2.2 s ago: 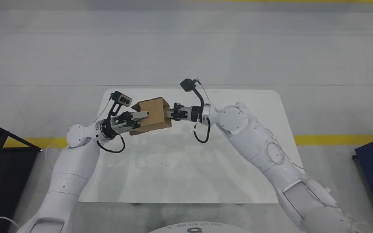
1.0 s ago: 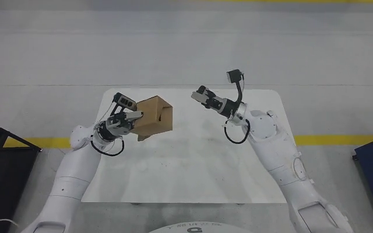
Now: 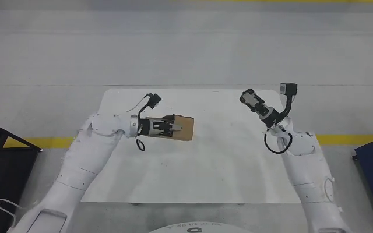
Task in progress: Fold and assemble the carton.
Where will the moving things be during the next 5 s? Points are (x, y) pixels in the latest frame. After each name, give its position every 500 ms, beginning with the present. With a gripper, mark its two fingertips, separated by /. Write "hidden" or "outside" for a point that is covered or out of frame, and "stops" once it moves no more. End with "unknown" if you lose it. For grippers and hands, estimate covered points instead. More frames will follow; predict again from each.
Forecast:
brown cardboard carton: (177, 128) (177, 133) (178, 138) (178, 141) (178, 141) (178, 141) (177, 141) (178, 141) (182, 140) (186, 139) (186, 139)
robot's left gripper: (182, 128)/(183, 128) (179, 141)/(188, 143) (179, 133)/(203, 138) (143, 126)/(149, 119) (128, 127)/(122, 118) stops
robot's right gripper: (246, 95)/(243, 91) (243, 102)/(242, 100) (235, 101)/(235, 99) (229, 106)/(231, 102) (191, 106)/(211, 105) (169, 129)/(196, 120) (162, 136)/(191, 124) (168, 137)/(195, 126) (178, 131)/(194, 127) (188, 132)/(197, 130) (188, 126)/(199, 123)

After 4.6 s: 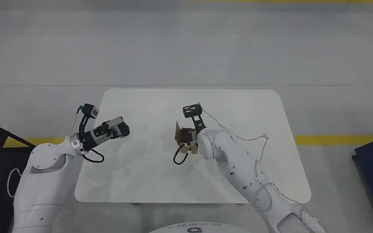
robot's left gripper: (128, 127)/(122, 118) (128, 127)/(122, 118) (128, 127)/(122, 118) (128, 127)/(122, 118) (128, 127)/(122, 118) (128, 127)/(122, 118) (128, 127)/(122, 118) (128, 127)/(122, 118) (128, 127)/(122, 118) (128, 127)/(122, 118) (134, 129)/(132, 122)
robot's right gripper: (189, 132)/(198, 129) (189, 125)/(197, 122) (187, 129)/(187, 129) (185, 131)/(185, 131) (187, 137)/(187, 137) (185, 137)/(185, 137) (187, 139)/(187, 139) (188, 140)/(188, 140) (190, 143)/(190, 143) (181, 134)/(181, 134) (184, 140)/(185, 139)

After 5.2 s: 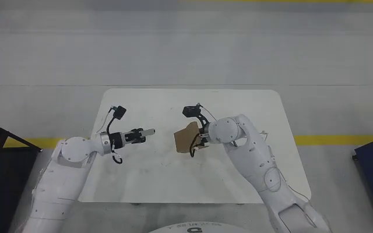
brown cardboard carton: (189, 139) (187, 141) (183, 147) (183, 147) (183, 147) (183, 147) (182, 148) (179, 148) (178, 148) stops
robot's left gripper: (145, 134)/(155, 131) (162, 137)/(178, 138) (158, 136)/(175, 136) (144, 132)/(155, 132) (140, 137)/(148, 138) (150, 142)/(166, 148) (157, 140)/(176, 146) stops
robot's right gripper: (183, 140)/(183, 140) (180, 143)/(180, 143) (179, 145)/(179, 145) (190, 138)/(190, 138) (197, 136)/(197, 136) (192, 137)/(192, 137) (187, 144)/(187, 144) (185, 145)/(186, 145) (184, 144)/(187, 146) (182, 146)/(187, 147) (180, 146)/(186, 147)

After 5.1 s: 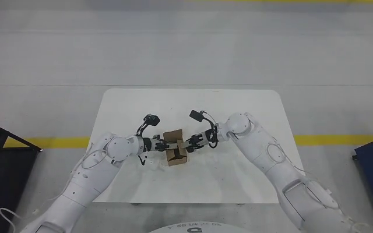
brown cardboard carton: (175, 149) (173, 149) (172, 149) (172, 149) (171, 149) (166, 150) (159, 150) (157, 152) (159, 154) (159, 156) (159, 157)
robot's left gripper: (160, 140)/(179, 146) (147, 136)/(163, 141) (147, 137)/(165, 145) (150, 139)/(169, 148) (150, 140)/(169, 147) (151, 138)/(169, 146) (141, 132)/(156, 139) (119, 117)/(125, 118) (140, 132)/(157, 132) (140, 136)/(157, 141) (142, 137)/(159, 143)
robot's right gripper: (180, 146)/(185, 147) (178, 145)/(186, 147) (176, 146)/(183, 147) (176, 146)/(182, 147) (178, 147)/(179, 147) (177, 146)/(177, 146) (178, 142)/(179, 142) (173, 144)/(181, 144) (174, 145)/(181, 145) (171, 151)/(182, 150) (163, 153)/(175, 151)

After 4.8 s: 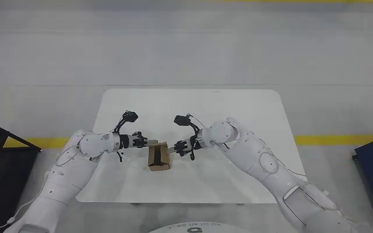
brown cardboard carton: (159, 157) (160, 157) (163, 146) (167, 141) (170, 137) (174, 132) (176, 132) (177, 132) (176, 132) (175, 130) (173, 129)
robot's left gripper: (141, 137)/(158, 143) (142, 137)/(159, 143) (142, 137)/(159, 144) (132, 129)/(146, 132) (132, 129)/(146, 132) (132, 129)/(146, 132) (132, 128)/(148, 131) (138, 122)/(160, 126) (144, 124)/(164, 131) (145, 120)/(165, 124) (127, 105)/(147, 106)
robot's right gripper: (165, 152)/(179, 150) (162, 153)/(171, 151) (167, 141)/(167, 141) (178, 124)/(178, 124) (183, 123)/(183, 123) (178, 128)/(179, 127) (165, 121)/(186, 107) (192, 142)/(201, 131) (184, 139)/(194, 130) stops

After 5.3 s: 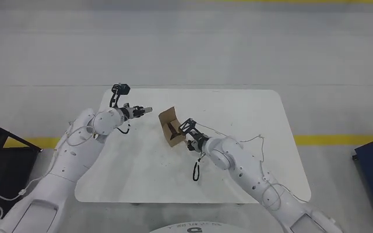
robot's left gripper: (129, 108)/(154, 109) (148, 122)/(169, 129) (148, 124)/(167, 133) (146, 120)/(164, 130) (146, 121)/(164, 131) (147, 121)/(166, 131) (151, 124)/(171, 134) (153, 124)/(174, 134) (152, 122)/(172, 132) stops
robot's right gripper: (183, 143)/(193, 134) (180, 141)/(191, 133) (183, 136)/(194, 128) (180, 134)/(192, 127) (176, 137)/(189, 128) (178, 135)/(193, 127) (174, 136)/(186, 128) (183, 130)/(195, 126) (183, 129)/(193, 124) (177, 131)/(188, 123) (172, 127)/(184, 120)

